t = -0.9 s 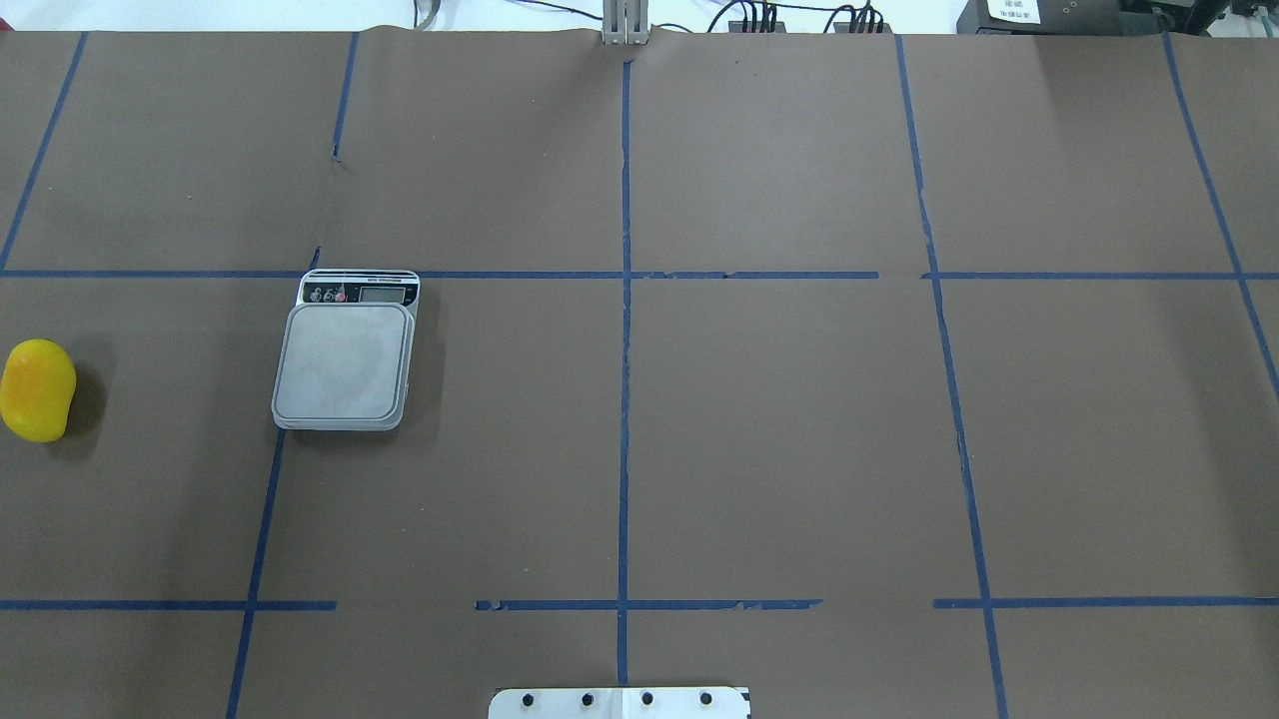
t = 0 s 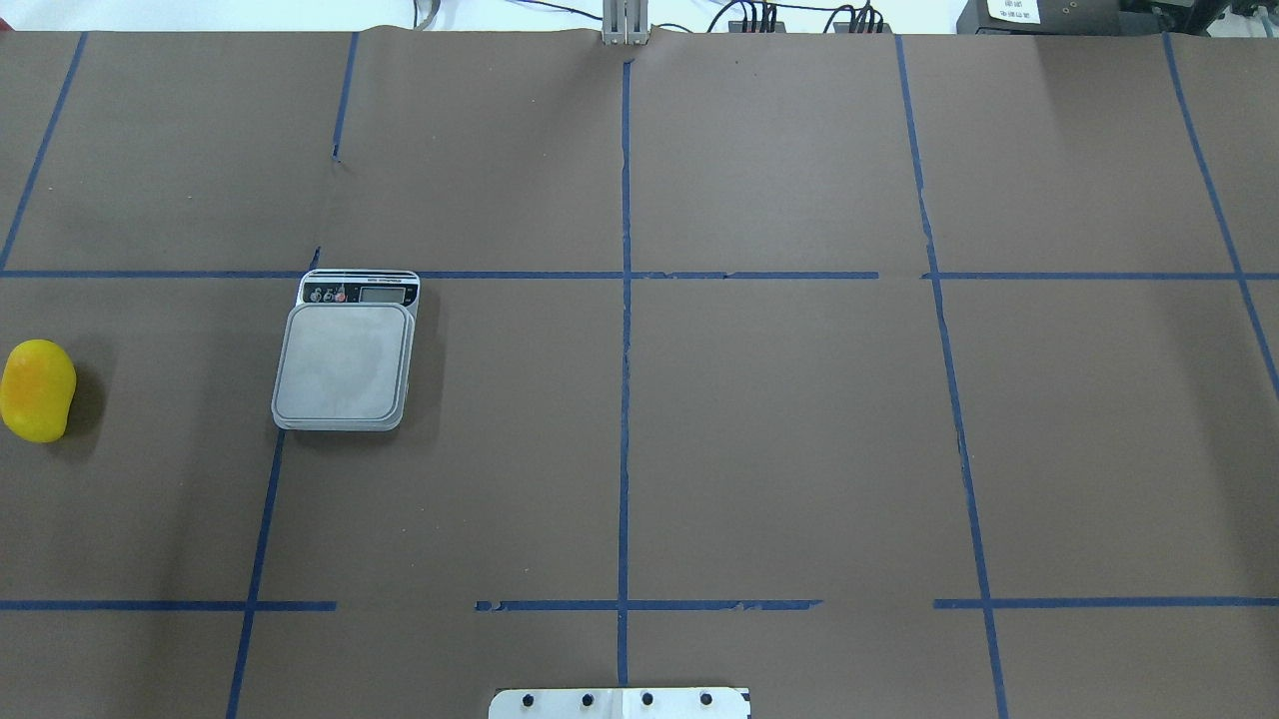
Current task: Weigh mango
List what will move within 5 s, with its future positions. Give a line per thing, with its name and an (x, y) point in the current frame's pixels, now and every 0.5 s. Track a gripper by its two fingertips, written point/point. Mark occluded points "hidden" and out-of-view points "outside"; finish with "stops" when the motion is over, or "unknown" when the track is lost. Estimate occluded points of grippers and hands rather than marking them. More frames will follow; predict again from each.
yellow mango: (38, 389) (38, 389) (38, 389) (48, 384) (76, 370) (170, 359) (307, 350) (311, 352) (315, 354) stops
black robot gripper: outside outside (36, 356)/(0, 358) (85, 368)/(12, 371) (110, 354)/(40, 360) (200, 342)/(133, 352) (299, 319)/(238, 334) (198, 293)/(147, 305) (96, 267)/(56, 277) (34, 252)/(0, 260) outside

